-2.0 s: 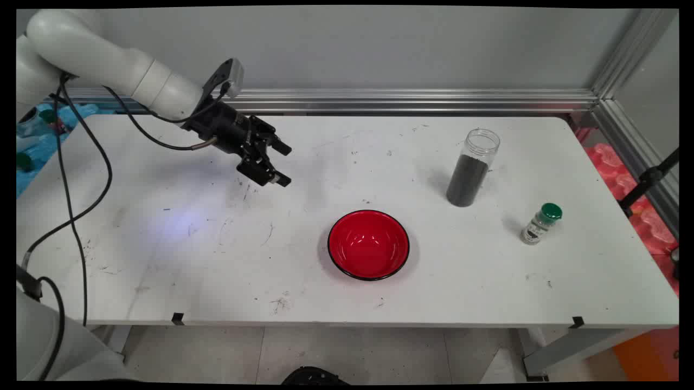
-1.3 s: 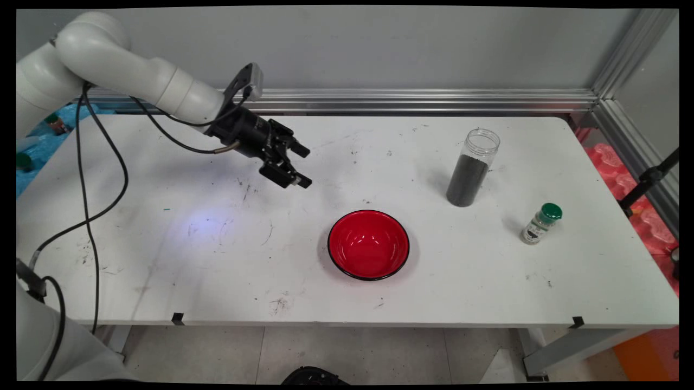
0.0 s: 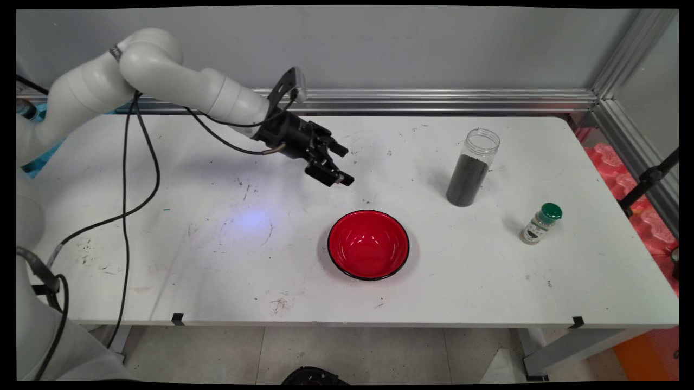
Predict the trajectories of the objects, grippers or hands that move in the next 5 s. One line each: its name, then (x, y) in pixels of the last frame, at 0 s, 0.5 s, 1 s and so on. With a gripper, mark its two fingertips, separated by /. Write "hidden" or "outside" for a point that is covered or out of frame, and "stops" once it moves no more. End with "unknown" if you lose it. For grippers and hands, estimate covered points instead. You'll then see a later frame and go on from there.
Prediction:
black two-finger gripper: (351, 182)/(346, 153) (369, 181)/(361, 152) (382, 182)/(375, 153) (393, 181)/(385, 153) (405, 182)/(396, 153) (418, 185)/(408, 155) (430, 187)/(421, 158) (441, 189)/(432, 160) (451, 191)/(441, 163) (459, 191)/(449, 163) (467, 192)/(457, 163)

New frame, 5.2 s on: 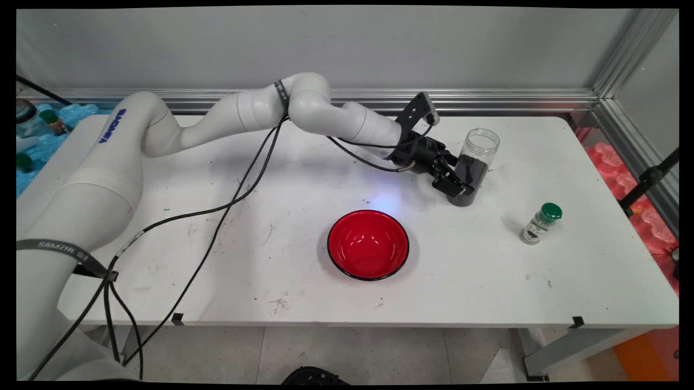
clear jar of dark granules: (473, 168) (473, 168) (473, 167) (473, 167) (473, 165) (472, 155) (461, 139) (445, 124) (429, 113) (416, 115) (403, 118)
black two-finger gripper: (471, 192)/(460, 164) (475, 192)/(463, 164) (478, 189)/(468, 166) (479, 187)/(470, 167) (478, 185)/(470, 165) (476, 176)/(468, 157) (467, 160)/(458, 142) (451, 146)/(444, 127) (434, 136)/(429, 116) (420, 139)/(417, 114) (405, 143)/(406, 113)

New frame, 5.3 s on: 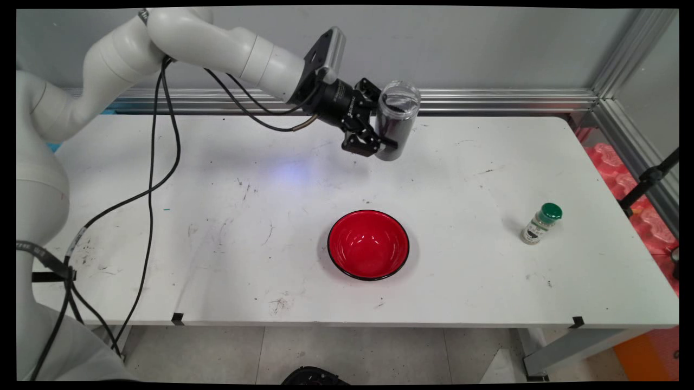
clear jar of dark granules: (395, 119) (386, 133) (379, 147) (375, 160) (373, 170) (372, 176) (372, 180) (374, 184) stops
black two-finger gripper: (396, 145)/(398, 112) (386, 159)/(394, 123) (378, 172)/(391, 135) (374, 179)/(390, 146) (372, 183)/(389, 156) (371, 185)/(389, 163) (374, 184)/(391, 166) (378, 183)/(394, 169) (382, 183)/(397, 171) (387, 182)/(399, 173) (389, 179)/(400, 173)

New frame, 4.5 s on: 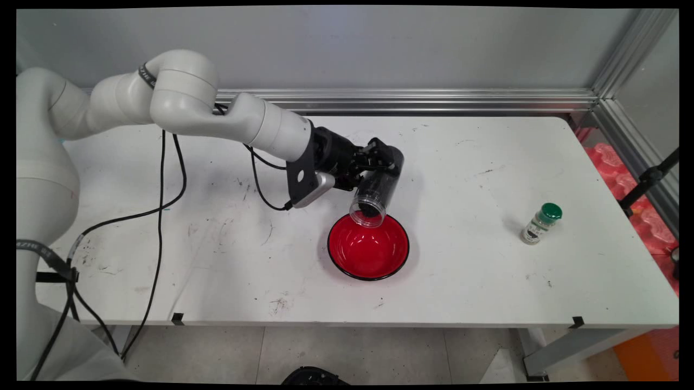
clear jar of dark granules: (376, 187) (377, 186) (380, 186) (380, 185) (381, 184) (381, 183) (382, 182) (383, 181) (384, 178) stops
black two-finger gripper: (387, 182)/(399, 173) (389, 179)/(400, 173) (391, 177)/(402, 173) (394, 174)/(402, 173) (395, 172)/(403, 172) (396, 171)/(404, 172) (397, 169)/(405, 171) (398, 168)/(406, 170) stops

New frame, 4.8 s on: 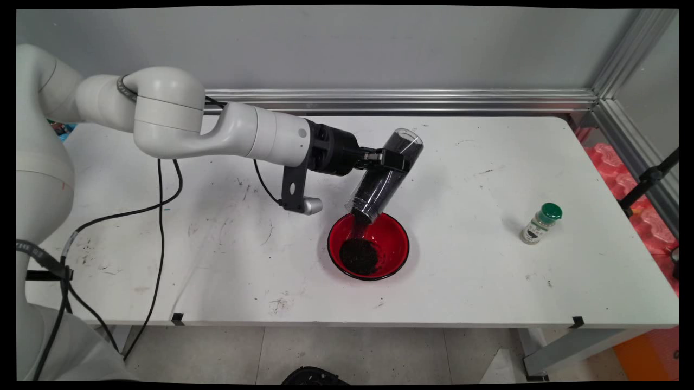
black two-finger gripper: (400, 164)/(408, 166) (401, 165)/(409, 166) (401, 165)/(409, 165) (400, 165)/(408, 163) (395, 168)/(405, 162) (389, 171)/(401, 161) (386, 173)/(399, 159) (385, 174)/(399, 157) (384, 176)/(400, 156) (384, 179)/(401, 154) (389, 180)/(405, 151)

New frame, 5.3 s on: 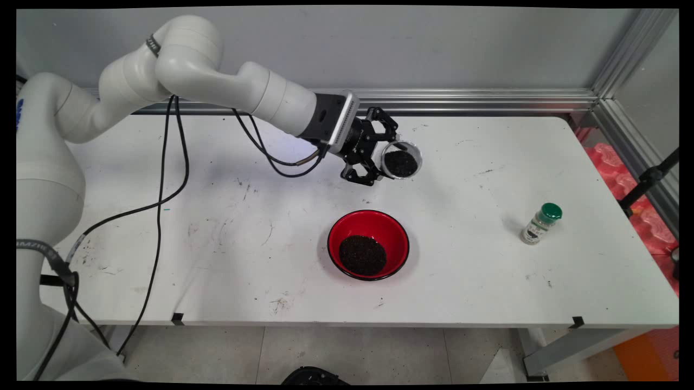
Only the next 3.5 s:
clear jar of dark granules: (398, 160) (411, 155) (427, 158) (444, 160) (458, 162) (471, 165) (478, 166) (478, 168)
black two-finger gripper: (395, 179)/(410, 147) (407, 179)/(418, 150) (423, 182)/(429, 155) (441, 185)/(443, 160) (457, 186)/(455, 163) (471, 187)/(467, 166) (479, 188)/(474, 166) (479, 190)/(474, 169)

